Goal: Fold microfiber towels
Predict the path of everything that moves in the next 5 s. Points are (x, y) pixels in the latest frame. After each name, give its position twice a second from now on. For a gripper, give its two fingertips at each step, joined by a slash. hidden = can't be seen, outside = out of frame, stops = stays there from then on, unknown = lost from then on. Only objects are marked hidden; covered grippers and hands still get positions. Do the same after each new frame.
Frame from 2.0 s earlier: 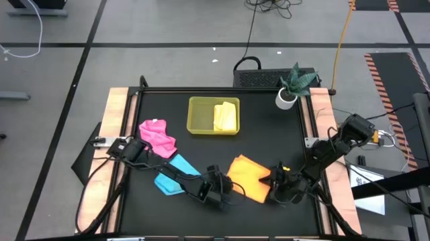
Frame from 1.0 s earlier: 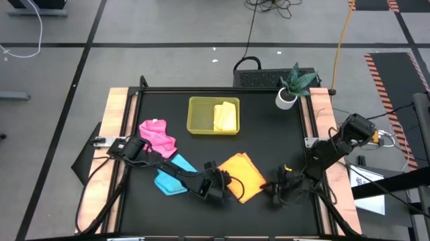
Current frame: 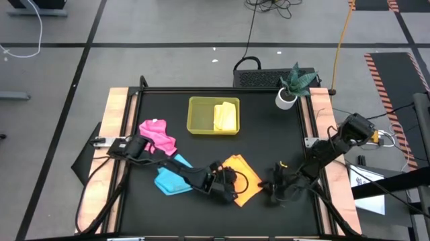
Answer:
orange microfiber towel: (240, 180) (242, 182) (245, 187) (244, 191) (246, 191) (246, 194) (245, 196) (243, 198) (241, 194) stops
left gripper: (234, 176)/(233, 179) (235, 178)/(234, 181) (239, 180)/(238, 183) (240, 188)/(239, 191) (238, 183)/(237, 186) (236, 183)/(235, 186) (233, 187)/(232, 190) (229, 192)/(228, 195) stops
right gripper: (258, 184)/(259, 186) (261, 201)/(261, 203) (258, 208)/(259, 210) (256, 216)/(253, 225) (255, 207)/(248, 213) (257, 207)/(249, 213) (255, 208)/(249, 214) (248, 207)/(246, 211) (238, 193)/(237, 197) (236, 183)/(235, 190) (238, 185)/(237, 190)

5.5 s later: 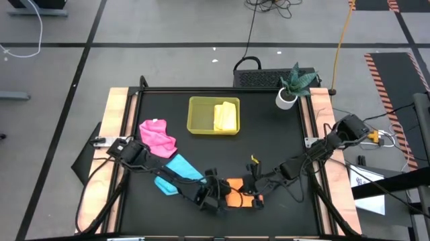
left gripper: (231, 189)/(230, 192) (233, 193)/(232, 195) (234, 196)/(234, 198) (234, 197)/(233, 199) (227, 196)/(227, 199) (227, 198)/(226, 200) (229, 199)/(229, 202) (230, 200)/(229, 203) (229, 199)/(228, 203) (234, 191)/(232, 196) (235, 188)/(234, 194)
right gripper: (240, 187)/(239, 191) (240, 184)/(239, 189) (239, 181)/(239, 186) stops

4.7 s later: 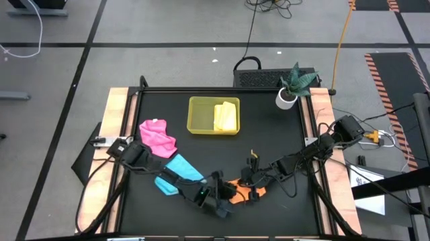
orange microfiber towel: (245, 190) (245, 190) (244, 189) (244, 188) (244, 187) (243, 186) (242, 183) (239, 181) stops
left gripper: (236, 186)/(236, 192) (234, 189)/(233, 195) (236, 186)/(234, 191) (234, 182)/(232, 187) (233, 183)/(232, 187) (230, 186)/(229, 189) (230, 183)/(228, 186) (229, 190)/(225, 200) (229, 195)/(229, 210) (234, 193)/(231, 206) (236, 187)/(235, 194)
right gripper: (239, 180)/(239, 185) (240, 178)/(241, 183) (248, 179)/(249, 184) (250, 178)/(252, 180) (251, 179)/(252, 181) (255, 182)/(255, 184) (256, 182)/(257, 184) (254, 181)/(255, 184) (259, 191)/(259, 194) stops

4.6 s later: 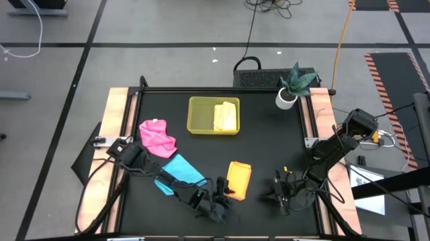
orange microfiber towel: (238, 181) (239, 180) (239, 185) (239, 187) (238, 184) (233, 163) (220, 121) (211, 107) (209, 113) (207, 117) (207, 119)
left gripper: (235, 192)/(232, 204) (236, 188)/(235, 196) (237, 193)/(233, 203) (239, 196)/(235, 203) (239, 192)/(236, 196) (233, 166)/(232, 169) (222, 121)/(221, 125) (214, 110)/(212, 113) (211, 117)/(209, 120) (209, 119)/(207, 122) (210, 121)/(204, 123)
right gripper: (260, 194)/(261, 196) (260, 194)/(261, 196) (260, 194)/(261, 196) (260, 194)/(261, 196) (260, 195)/(261, 197) (260, 196)/(261, 198) (259, 190)/(259, 192) (259, 180)/(259, 182) (260, 176)/(260, 178) stops

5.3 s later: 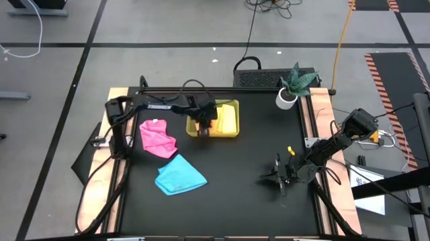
left gripper: (211, 123)/(202, 124) (213, 126)/(205, 127) (210, 116)/(204, 118) (209, 120)/(203, 121) (212, 129)/(206, 130) (212, 127)/(206, 127) (209, 124)/(203, 125) (205, 122)/(200, 124) (197, 135)/(191, 137) (180, 171)/(173, 172) (167, 184)/(159, 189)

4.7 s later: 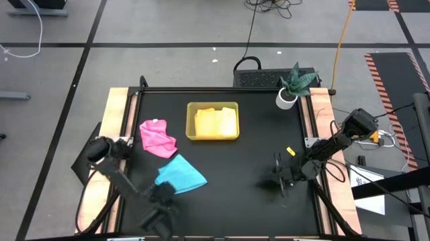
blue microfiber towel: (179, 176) (179, 176) (179, 176) (182, 177) (192, 178) (202, 179) (207, 181) (225, 178) (239, 176) stops
left gripper: (170, 187)/(161, 189) (165, 181)/(158, 189) (161, 176)/(154, 189) (163, 178)/(159, 185) (185, 170)/(183, 173) (213, 163)/(212, 166) (227, 169)/(226, 172) (223, 164)/(222, 176) (218, 171)/(218, 187) (219, 181)/(220, 194) (222, 177)/(222, 190)

